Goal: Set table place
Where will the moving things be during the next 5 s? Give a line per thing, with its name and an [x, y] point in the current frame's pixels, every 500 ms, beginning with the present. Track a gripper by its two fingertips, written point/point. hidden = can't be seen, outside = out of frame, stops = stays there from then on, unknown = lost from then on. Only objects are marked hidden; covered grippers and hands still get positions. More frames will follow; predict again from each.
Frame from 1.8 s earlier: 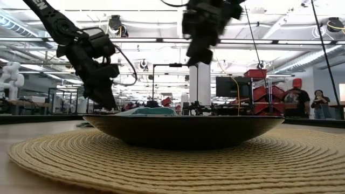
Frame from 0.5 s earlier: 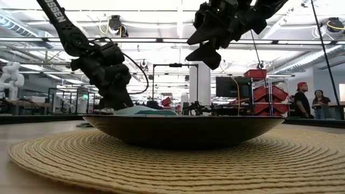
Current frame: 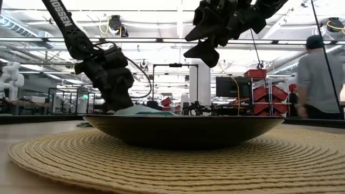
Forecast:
teal cloth napkin: [141, 113] [137, 108] [129, 105] [131, 107] [132, 109] [133, 110] [133, 110] [133, 110] [133, 110] [136, 112] [135, 113]
robot's left gripper: [132, 115]/[134, 110] [134, 98]/[134, 98] [116, 90]/[116, 90] [117, 102]/[120, 94] [107, 102]/[111, 98] [108, 109]/[112, 105] [102, 114]/[105, 113] [109, 114]/[112, 114] [111, 119]/[111, 120] [119, 112]/[119, 112] [118, 113]/[118, 114]
robot's right gripper: [185, 42]/[184, 57] [185, 43]/[184, 57] [184, 44]/[183, 58] [187, 52]/[186, 66] [159, 44]/[158, 60] [143, 49]/[143, 65] [142, 41]/[141, 58] [142, 39]/[141, 57] [142, 36]/[140, 55] [142, 37]/[140, 55] [142, 45]/[142, 62]

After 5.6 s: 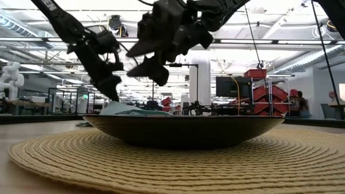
robot's left gripper: [115, 100]/[118, 101] [110, 82]/[113, 82] [111, 82]/[113, 82] [112, 82]/[113, 82] [109, 84]/[110, 83] [95, 96]/[93, 95] [92, 109]/[90, 111] [96, 113]/[94, 121] [89, 103]/[87, 111] [95, 90]/[101, 92] [96, 95]/[103, 86]
robot's right gripper: [126, 61]/[128, 77] [120, 106]/[126, 109] [123, 107]/[129, 108] [133, 118]/[138, 116] [131, 112]/[135, 109] [138, 109]/[138, 109] [140, 79]/[141, 80] [146, 78]/[148, 84] [176, 78]/[178, 82] [213, 65]/[214, 70] [213, 58]/[213, 63]

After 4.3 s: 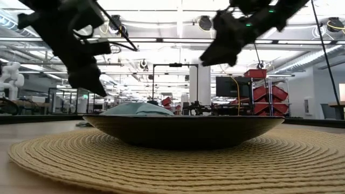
teal cloth napkin: [137, 111] [137, 111] [137, 111] [137, 111] [136, 111] [133, 109] [129, 107] [126, 104] [128, 98] [135, 84] [135, 90]
robot's left gripper: [103, 91]/[105, 96] [98, 87]/[105, 80] [87, 109]/[96, 98] [96, 114]/[105, 102] [114, 118]/[123, 107] [139, 102]/[140, 100] [133, 91]/[133, 91] [104, 95]/[104, 95] [119, 75]/[119, 75] [134, 48]/[134, 48] [125, 80]/[125, 80]
robot's right gripper: [200, 61]/[202, 66] [215, 62]/[215, 66] [213, 58]/[213, 63] [210, 53]/[211, 58] [211, 55]/[211, 59] [212, 53]/[212, 58] [213, 58]/[214, 61] [213, 66]/[213, 68] [204, 64]/[204, 68] [199, 52]/[198, 56] [199, 51]/[199, 56]

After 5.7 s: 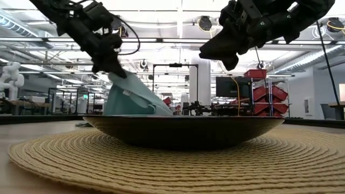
teal cloth napkin: [134, 99] [138, 101] [138, 103] [137, 105] [133, 105] [130, 104] [129, 105] [128, 106] [127, 106] stops
robot's left gripper: [126, 77]/[126, 77] [133, 87]/[133, 87] [130, 92]/[130, 92] [127, 91]/[127, 91] [118, 99]/[118, 99] [116, 88]/[116, 88] [109, 100]/[109, 100] [115, 97]/[115, 97] [114, 98]/[114, 98] [114, 96]/[114, 96] [107, 103]/[107, 103]
robot's right gripper: [199, 52]/[198, 57] [199, 53]/[199, 58] [198, 60]/[198, 64] [195, 70]/[195, 74] [196, 69]/[195, 74] [192, 59]/[191, 64] [174, 76]/[175, 82] [150, 91]/[154, 94] [143, 111]/[149, 109] [151, 119]/[156, 115] [157, 125]/[157, 125]

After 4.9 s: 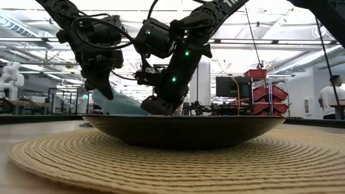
teal cloth napkin: [125, 107] [127, 109] [134, 109] stops
dark round plate: [184, 131] [192, 134] stops
robot's left gripper: [111, 99]/[111, 99] [102, 110]/[102, 110] [107, 108]/[107, 108] [116, 100]/[116, 100] [110, 106]/[110, 104] [104, 110]/[104, 103] [104, 87]/[103, 75] [119, 88]/[123, 84] [110, 105]/[116, 99] [120, 118]/[127, 113] [123, 122]/[127, 115]
robot's right gripper: [156, 125]/[156, 124] [161, 121]/[161, 121] [165, 108]/[165, 108] [170, 112]/[170, 112] [168, 110]/[169, 109] [167, 95]/[172, 92] [182, 76]/[186, 73] [180, 91]/[185, 89] [193, 91]/[197, 93] [191, 102]/[195, 104] [188, 100]/[192, 103]

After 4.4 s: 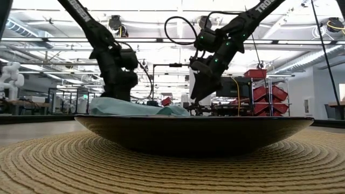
teal cloth napkin: [135, 109] [135, 109] [135, 109] [135, 108] [135, 107] [132, 107] [129, 104] [128, 100] [124, 97] [122, 94] [125, 92]
robot's left gripper: [121, 115]/[128, 110] [120, 123]/[125, 118] [123, 125]/[126, 115] [115, 123]/[115, 117] [122, 108]/[122, 108] [114, 95]/[114, 95] [121, 91]/[121, 91] [127, 77]/[127, 77] [118, 76]/[118, 76] [118, 73]/[118, 73] [125, 60]/[125, 60]
robot's right gripper: [191, 100]/[195, 102] [189, 101]/[193, 103] [189, 103]/[193, 105] [189, 103]/[193, 105] [192, 114]/[196, 115] [176, 109]/[180, 112] [172, 102]/[176, 106] [173, 104]/[176, 107] [163, 92]/[167, 96] [165, 91]/[166, 97] [163, 84]/[162, 92]

